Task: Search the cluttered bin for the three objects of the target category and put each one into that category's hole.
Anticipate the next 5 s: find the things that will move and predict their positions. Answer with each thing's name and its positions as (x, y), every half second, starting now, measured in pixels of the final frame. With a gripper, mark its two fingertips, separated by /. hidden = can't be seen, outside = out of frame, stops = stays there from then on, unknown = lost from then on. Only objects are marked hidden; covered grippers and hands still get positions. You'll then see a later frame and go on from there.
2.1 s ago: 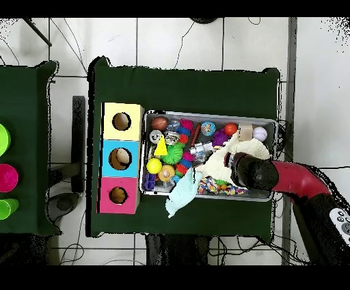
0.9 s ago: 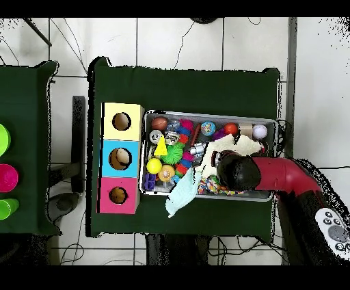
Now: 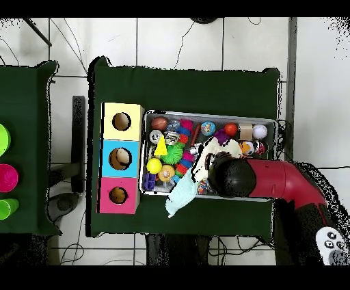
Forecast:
cream knitted cloth: (217, 159) (214, 163) (207, 167) (200, 172) (195, 176) (188, 179) (184, 179) (180, 174) (172, 167) (168, 165) (172, 164)
gripper: (221, 158)/(221, 158) (223, 163)/(223, 163) (218, 170)/(218, 170) (209, 175)/(209, 175) (207, 179)/(207, 179) (196, 182)/(196, 182) (187, 184)/(187, 184) (187, 179)/(187, 179) (177, 169)/(177, 169) (170, 167)/(170, 167) (166, 166)/(177, 167)

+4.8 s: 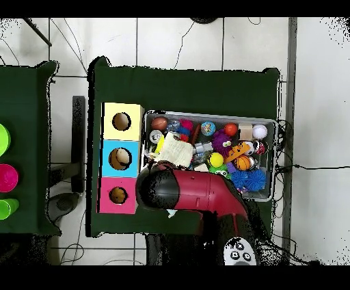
yellow smiley ball: (216, 160) (216, 160) (216, 160) (216, 160) (216, 160) (216, 160) (216, 160) (216, 160) (216, 159) (215, 155) (214, 144)
green spiky toy with eyes: (220, 174) (220, 174) (220, 174) hidden (220, 174) (220, 174) (220, 174) (220, 174) (218, 171) (216, 166) (216, 154)
purple spiky toy with eyes: (222, 141) (222, 141) (222, 141) (222, 141) (222, 141) (222, 141) (222, 141) (222, 141) (222, 141) (223, 139) (225, 134)
orange building block: (237, 152) (237, 152) (237, 152) (237, 152) (237, 152) (237, 152) (237, 152) (237, 152) (237, 152) (238, 150) (242, 142)
gripper: (166, 166)/(176, 167) (168, 166)/(180, 169) (181, 163)/(193, 166) (217, 159)/(228, 164) (227, 164)/(237, 170) (230, 175)/(240, 180) (232, 183)/(241, 187) (229, 185)/(238, 189) (221, 181)/(230, 184) (218, 174)/(227, 176) (216, 162)/(226, 162)

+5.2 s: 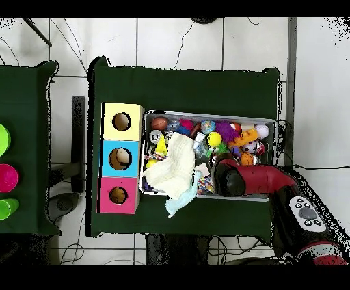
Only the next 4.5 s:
yellow smiley ball: (214, 139) (205, 141) stops
orange building block: (243, 138) (253, 138) (252, 138) (252, 138) (250, 140) (249, 142) stops
blue spiky ball: hidden hidden (223, 166) (223, 166) (222, 167) (220, 169) (217, 171) stops
multicoloured rope toy: (219, 185) (220, 185) (222, 185) (222, 185) (221, 185) (217, 186) (214, 186) stops
gripper: (217, 155)/(227, 155) (226, 132)/(236, 132) (236, 133)/(247, 134) (239, 147)/(249, 148) (235, 152)/(245, 153) (235, 158)/(245, 160) (228, 172)/(237, 175) (225, 173)/(234, 178) (226, 173)/(234, 179) (231, 175)/(240, 180)

